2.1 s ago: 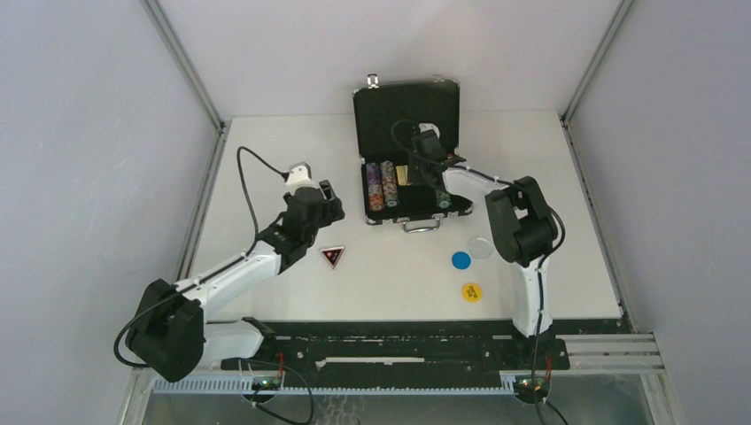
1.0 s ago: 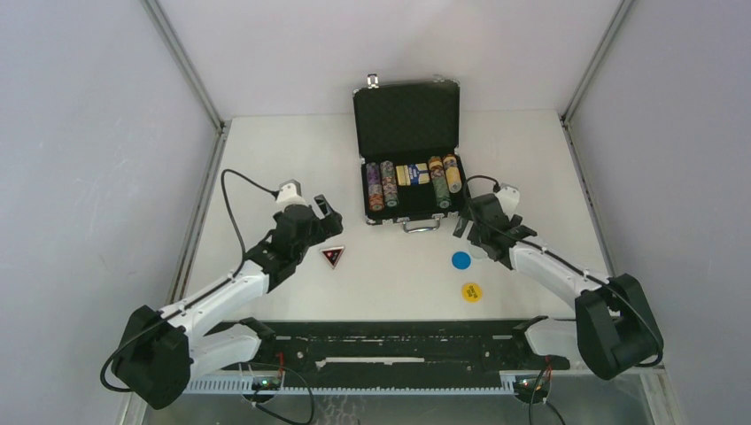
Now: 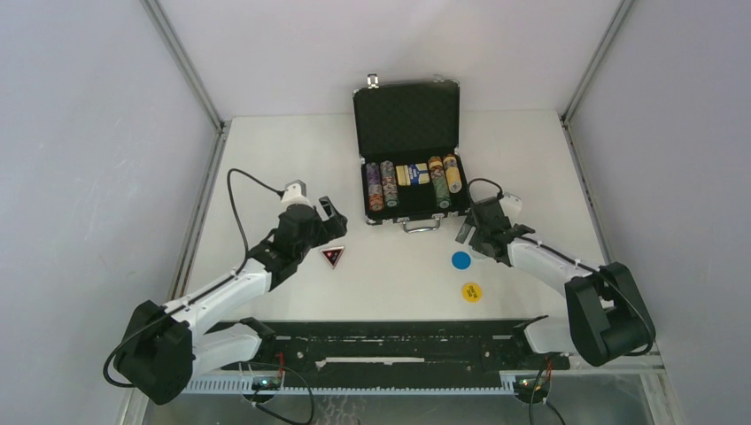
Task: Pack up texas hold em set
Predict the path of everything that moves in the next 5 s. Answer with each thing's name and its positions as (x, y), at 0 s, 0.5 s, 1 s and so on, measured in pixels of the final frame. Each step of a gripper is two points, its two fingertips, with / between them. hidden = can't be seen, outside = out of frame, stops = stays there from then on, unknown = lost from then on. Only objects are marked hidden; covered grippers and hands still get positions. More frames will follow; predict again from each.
clear round dealer button: (480, 248) (481, 248) (481, 248) (482, 249) (475, 239) (467, 226) (421, 197) (416, 202) (415, 203) hidden (415, 203)
robot's left gripper: (317, 228)/(344, 218) (318, 228)/(345, 219) (319, 229)/(346, 220) (320, 231)/(346, 222) (320, 231)/(346, 222) (320, 231)/(347, 222) (320, 232)/(346, 222) (319, 234)/(346, 224) (319, 235)/(346, 225) (313, 235)/(338, 222) (284, 253)/(299, 229)
robot's right gripper: (464, 237)/(493, 250) (470, 241)/(499, 255) (474, 246)/(499, 257) (472, 245)/(495, 254) (471, 247)/(492, 254) (460, 226)/(482, 232) (414, 194)/(435, 197) (407, 199)/(428, 200) (413, 197)/(441, 199) (402, 237)/(433, 232) (329, 246)/(356, 229)

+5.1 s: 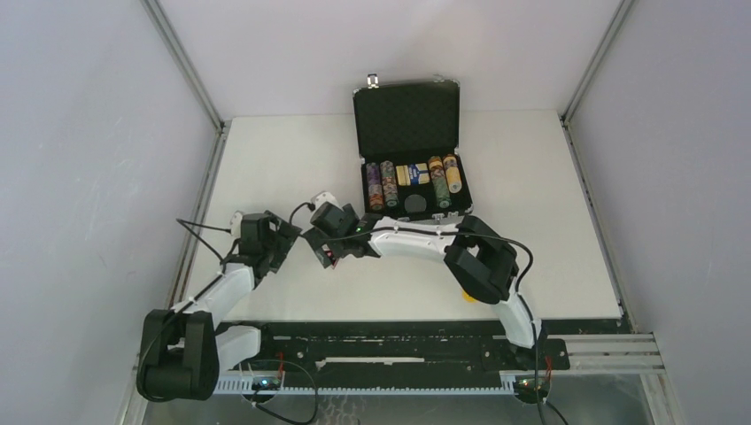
red and black triangular marker: (333, 255) (333, 255) (333, 255) hidden hidden hidden hidden hidden (415, 198) stops
robot's right gripper: (326, 253)/(352, 235) (326, 262)/(350, 243) (327, 259)/(346, 244) (330, 256)/(346, 243) (337, 236)/(355, 224) (382, 197)/(402, 190) (403, 195)/(422, 191) (405, 197)/(431, 192) (419, 197)/(448, 193) (447, 236)/(478, 238) (444, 248)/(475, 250)

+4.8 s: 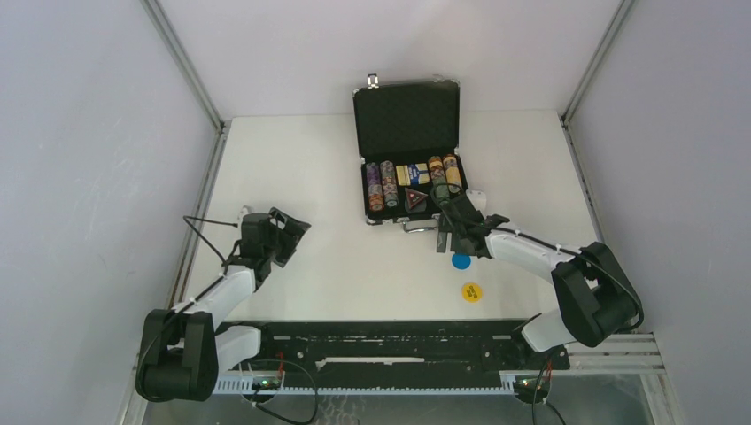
blue round button: (461, 261) (460, 261) (459, 261) (457, 259) (444, 238) (423, 201) (414, 178) stops
robot's left gripper: (294, 247)/(308, 225) (295, 248)/(309, 226) (296, 248)/(310, 226) (297, 248)/(310, 227) (297, 248)/(310, 227) (296, 249)/(310, 227) (291, 252)/(305, 231) (292, 252)/(307, 231) (309, 254)/(327, 235) stops
robot's right gripper: (446, 246)/(477, 249) (443, 256)/(474, 258) (446, 259)/(470, 261) (449, 259)/(467, 261) (440, 239)/(458, 240) (421, 197)/(438, 197) (406, 171)/(433, 171) (442, 209)/(472, 212) (454, 279)/(485, 282) (455, 287)/(485, 293) (455, 292)/(484, 297)

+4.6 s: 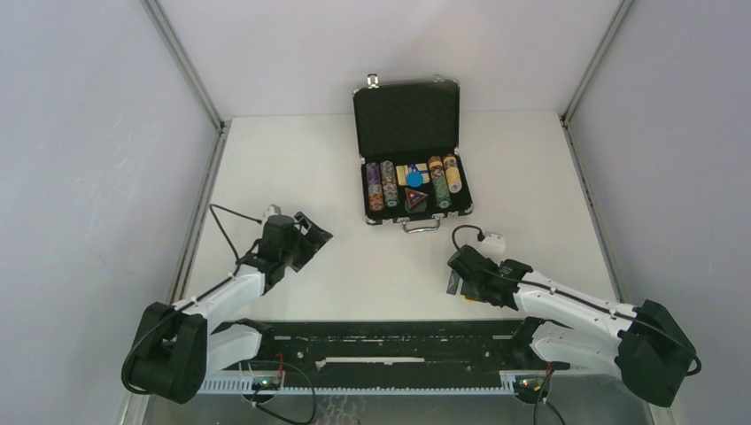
yellow round button: (472, 292) hidden hidden hidden hidden hidden hidden (413, 169) hidden (413, 169) (413, 169)
robot's right gripper: (455, 287)/(485, 293) (455, 292)/(484, 297) (457, 291)/(478, 296) (458, 290)/(476, 294) (451, 277)/(468, 280) (430, 234)/(448, 235) (413, 177)/(429, 177) (398, 167)/(425, 166) (425, 184)/(425, 184) (447, 122)/(452, 123) (451, 109)/(463, 109)

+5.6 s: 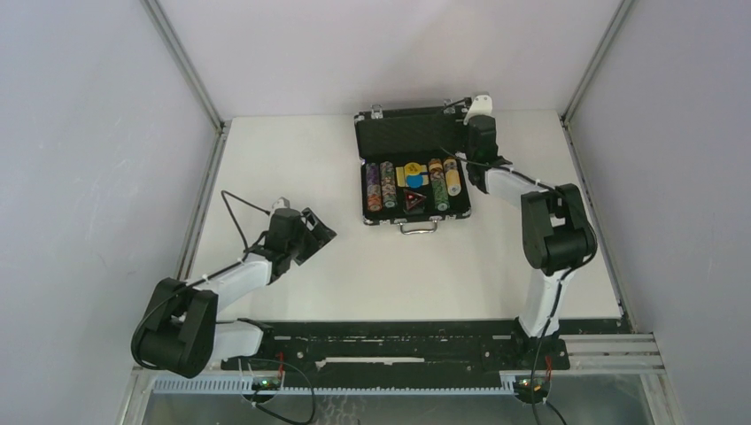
black poker case: (413, 166) (415, 186) stops
robot's left gripper: (315, 248)/(334, 233) (317, 243)/(336, 229) (320, 241)/(338, 228) (325, 231)/(344, 220) (377, 207)/(377, 207) (395, 225)/(395, 225) (391, 230)/(391, 230) (411, 189)/(411, 189) (402, 201)/(402, 201) stops
robot's right gripper: (464, 130)/(464, 130) (427, 216)/(449, 214) (445, 226)/(445, 226) (431, 195)/(431, 195) (426, 194)/(426, 194) (427, 194)/(427, 194) (431, 202)/(431, 202) (453, 192)/(453, 192) (447, 234)/(447, 234) (447, 202)/(447, 202) (441, 225)/(441, 225)

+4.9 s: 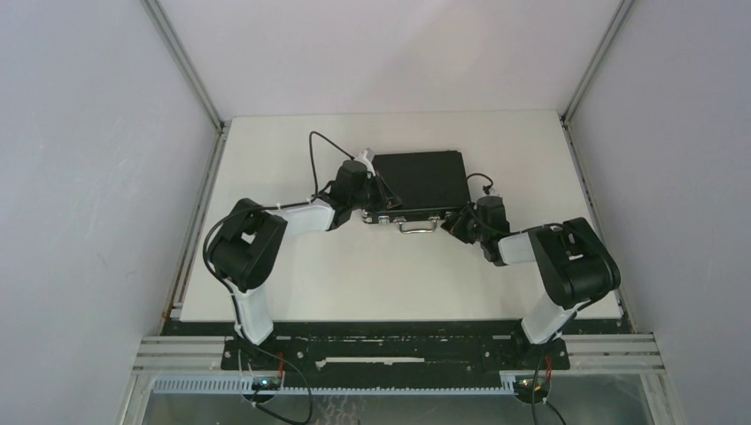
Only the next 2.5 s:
robot's left gripper: (400, 201)/(400, 201) (400, 201)/(400, 201) (398, 192)/(399, 192) (374, 211)/(388, 209) (369, 208)/(384, 207) (351, 213)/(378, 213)
robot's right gripper: (443, 225)/(443, 225) (450, 201)/(450, 201) (455, 233)/(455, 233) (449, 227)/(459, 229) (447, 217)/(454, 219) (464, 223)/(479, 227)

